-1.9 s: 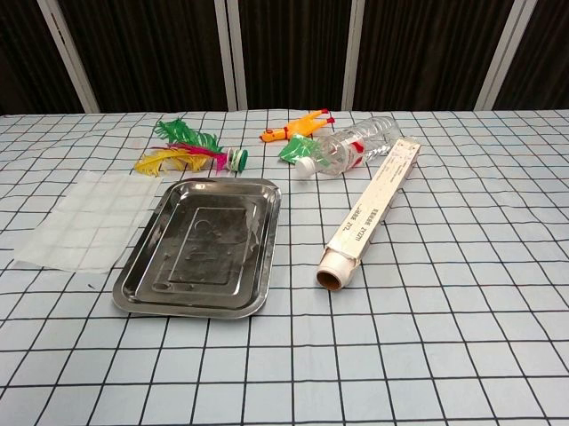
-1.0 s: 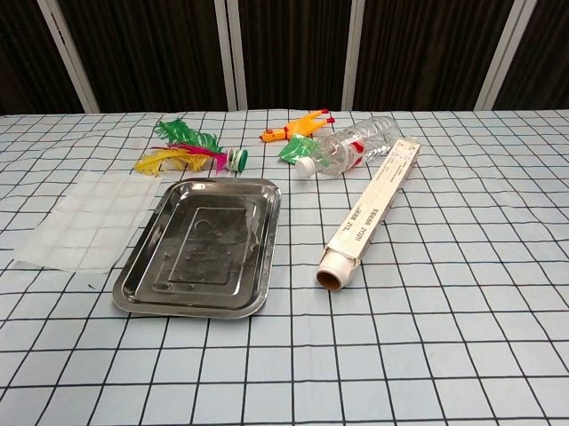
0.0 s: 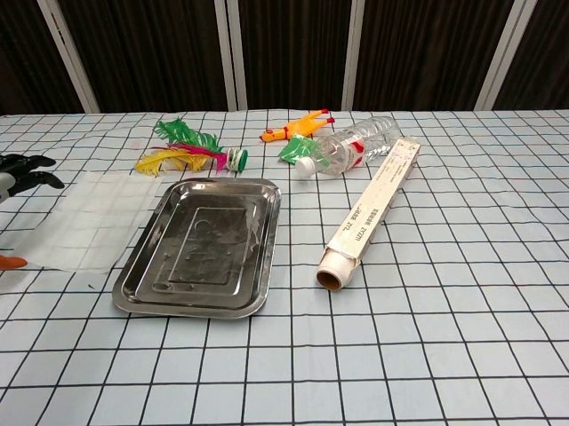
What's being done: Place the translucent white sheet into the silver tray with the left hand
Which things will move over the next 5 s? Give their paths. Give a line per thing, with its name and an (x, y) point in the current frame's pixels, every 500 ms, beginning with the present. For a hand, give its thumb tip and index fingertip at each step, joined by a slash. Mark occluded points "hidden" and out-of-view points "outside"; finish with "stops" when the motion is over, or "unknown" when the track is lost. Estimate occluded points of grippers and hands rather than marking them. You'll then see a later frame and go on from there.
translucent white sheet: (91, 220) (96, 217) (96, 217) (105, 216) (113, 216) (119, 214) (121, 197) (132, 106) (242, 179) (226, 215) (214, 245)
left robot hand: (26, 263)/(63, 186) (22, 264)/(59, 189) (15, 262)/(52, 189) (43, 256)/(77, 197) (63, 250)/(89, 212) (67, 234)/(81, 219) (66, 184)/(76, 170) (114, 52)/(112, 35) (215, 146)/(225, 130) (186, 203)/(193, 196) (165, 257)/(184, 232)

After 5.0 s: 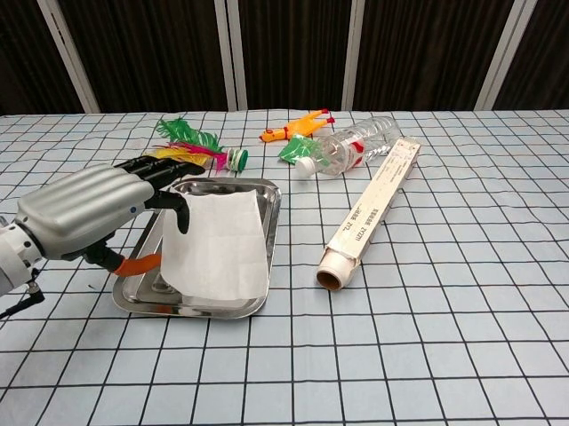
translucent white sheet: (214, 245) (213, 247) (213, 247) (213, 247) (211, 247) (203, 243) stops
left robot hand: (165, 257)/(184, 232) (124, 271)/(183, 178) (130, 283)/(196, 243) (155, 302)/(223, 275) (160, 318)/(226, 293) (147, 315)/(214, 291) (151, 314)/(219, 294) (149, 317)/(219, 300) (145, 315)/(216, 300) (148, 305)/(217, 289) (149, 271)/(214, 248)

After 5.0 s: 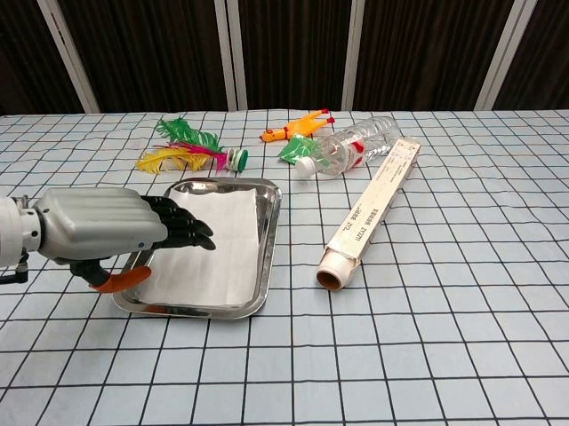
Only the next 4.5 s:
left robot hand: (149, 271)/(214, 248) (167, 241)/(217, 217) (182, 239)/(229, 217) (183, 243)/(229, 222) (188, 244)/(234, 222) (190, 245)/(237, 223) (189, 245)/(239, 224) (189, 240)/(239, 221) (187, 242)/(241, 214) (188, 254)/(248, 213)

